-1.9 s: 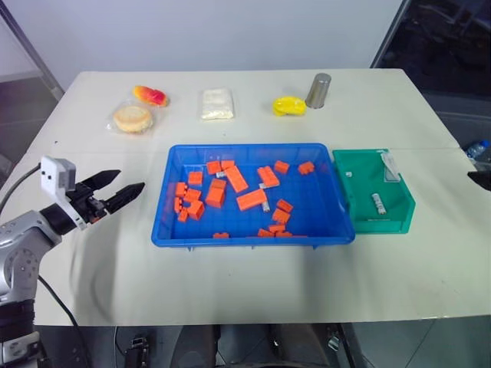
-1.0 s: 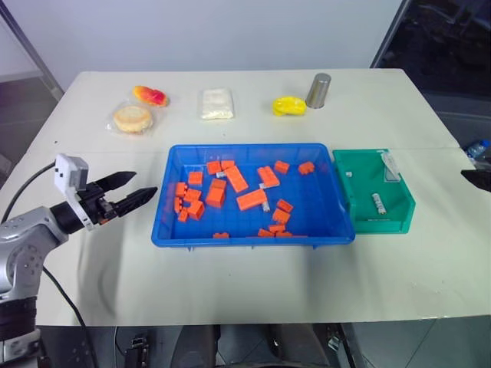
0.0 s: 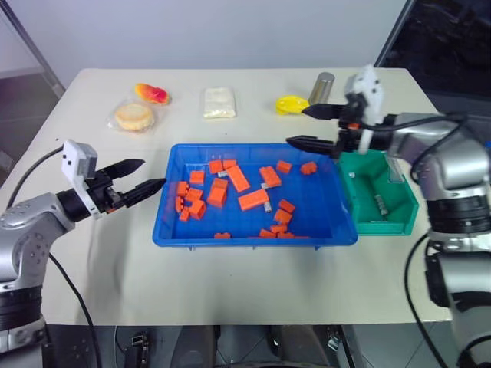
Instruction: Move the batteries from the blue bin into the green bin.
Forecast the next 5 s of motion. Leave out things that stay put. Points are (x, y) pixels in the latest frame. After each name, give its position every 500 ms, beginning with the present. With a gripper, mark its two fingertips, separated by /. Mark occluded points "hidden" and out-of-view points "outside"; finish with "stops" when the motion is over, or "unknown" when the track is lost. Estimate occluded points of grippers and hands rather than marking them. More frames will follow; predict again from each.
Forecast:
long orange block: (236, 179) (236, 179) (235, 179) (234, 178) (232, 176) (233, 193) (233, 211) (233, 221) stops
small orange block: (213, 167) (213, 167) (212, 167) (212, 167) (211, 166) (211, 166) (211, 166) (211, 166) (211, 166) (207, 166) (199, 166)
left gripper: (145, 161)/(166, 179) (143, 165)/(170, 181) (145, 164)/(171, 180) (146, 164)/(173, 178) (147, 163)/(174, 177) (147, 167)/(172, 183) (147, 170)/(171, 189) (144, 169)/(167, 189) (145, 168)/(170, 187) stops
right gripper: (286, 140)/(302, 111) (229, 173)/(250, 152) (230, 177)/(245, 158) (230, 181)/(240, 164) (230, 184)/(236, 168) (232, 199)/(239, 177) (233, 215)/(243, 186) (228, 197)/(242, 167) (219, 188)/(233, 162) (214, 192)/(227, 168) (212, 188)/(224, 168)

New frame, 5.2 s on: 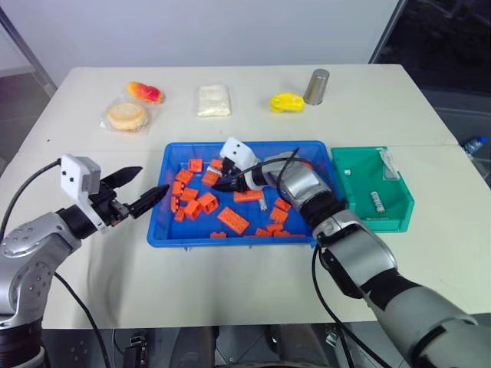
white battery: (216, 171) (213, 177) (211, 179) (212, 179) (231, 148) (252, 114) hidden hidden hidden hidden hidden
long orange block: (249, 195) (247, 195) (255, 195) (257, 195) (258, 195) stops
small orange block: (217, 165) (215, 165) (213, 165) (206, 166) (208, 166) stops
square orange block: (210, 179) (211, 186) (208, 186) (196, 184) stops
square orange block: (193, 210) (189, 211) (189, 211) (185, 219) (187, 217) stops
left gripper: (143, 167)/(170, 185) (143, 166)/(170, 184) (145, 164)/(173, 182) (147, 166)/(173, 184) (163, 157)/(187, 177) (182, 147)/(203, 171) (198, 143)/(216, 168) (214, 140)/(228, 166) (211, 142)/(225, 169) (205, 146)/(221, 172) (198, 150)/(217, 176)
right gripper: (212, 187)/(222, 169) (214, 198)/(226, 172) (216, 188)/(229, 169) (200, 195)/(213, 173) (229, 156)/(237, 144) (260, 124)/(269, 116) (301, 138)/(317, 130) (341, 153)/(364, 145) (303, 170)/(325, 141) (278, 188)/(293, 160) (254, 207)/(260, 179)

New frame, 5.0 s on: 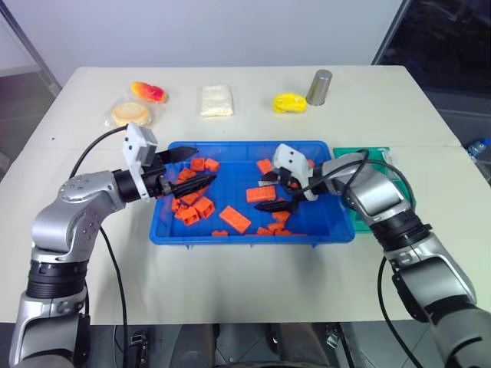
white battery: hidden (269, 205) (269, 205) (269, 205) (269, 205) (273, 208) (292, 222) (295, 224) (295, 224) (295, 222) (298, 218)
long orange block: (261, 194) (256, 195) (240, 178) (214, 184) stops
small orange block: (281, 215) (281, 215) (281, 215) (281, 215) (281, 215) (289, 218) (322, 230) stops
left gripper: (198, 150)/(217, 176) (190, 159)/(208, 186) (181, 169)/(197, 198) (175, 166)/(191, 195) (185, 167)/(201, 197) (190, 165)/(205, 195) (190, 163)/(207, 192) stops
right gripper: (254, 207)/(260, 179) (254, 202)/(258, 185) (240, 184)/(246, 166) (220, 185)/(230, 157) (251, 191)/(262, 162) (258, 210)/(268, 186) (261, 205)/(264, 196) (266, 199)/(272, 187) (293, 221)/(300, 196) (297, 225)/(305, 203) (296, 223)/(303, 208)

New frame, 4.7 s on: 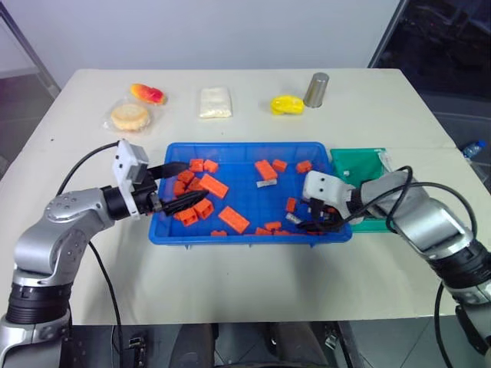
white battery: (295, 220) (299, 217) (305, 200) (351, 178) (371, 193) hidden hidden hidden hidden hidden hidden
long orange block: (267, 169) (269, 170) (270, 170) (270, 170) (270, 170) (269, 171) (267, 171) (265, 172) (260, 168) (243, 178) (233, 185)
small orange block: (292, 205) (292, 203) (292, 194) (292, 189) (292, 189) (291, 188) (289, 188) (288, 187) hidden hidden hidden
left gripper: (189, 165)/(209, 192) (187, 163)/(208, 189) (191, 161)/(211, 188) (224, 150)/(236, 182) (243, 148)/(250, 181) (228, 154)/(238, 185) (205, 160)/(219, 190) (181, 166)/(199, 194) (182, 167)/(201, 193) (184, 167)/(203, 193) (188, 169)/(207, 196)
right gripper: (296, 225)/(305, 205) (297, 221)/(302, 210) (301, 202)/(305, 195) (347, 182)/(352, 174) (371, 184)/(385, 170) (343, 187)/(361, 168) (300, 184)/(318, 164) (257, 180)/(275, 159) (254, 175)/(267, 158) (239, 180)/(253, 161) (238, 186)/(252, 167)

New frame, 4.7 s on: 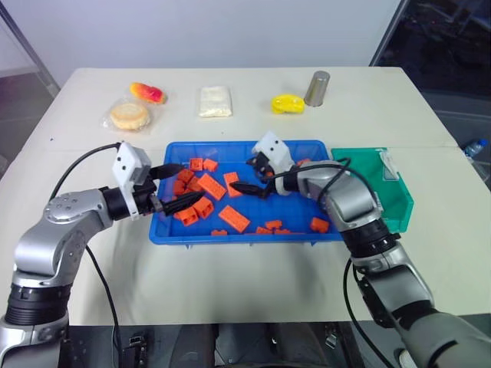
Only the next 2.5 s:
white battery: hidden hidden (267, 187) (284, 187) (330, 187) (364, 183)
left gripper: (185, 167)/(204, 193) (190, 170)/(208, 199) (196, 173)/(212, 204) (204, 168)/(219, 200) (220, 156)/(232, 188) (235, 148)/(244, 179)
right gripper: (229, 185)/(246, 162) (244, 188)/(257, 171) (259, 191)/(267, 180) (284, 189)/(291, 179) (332, 181)/(345, 170) (365, 177)/(392, 158)

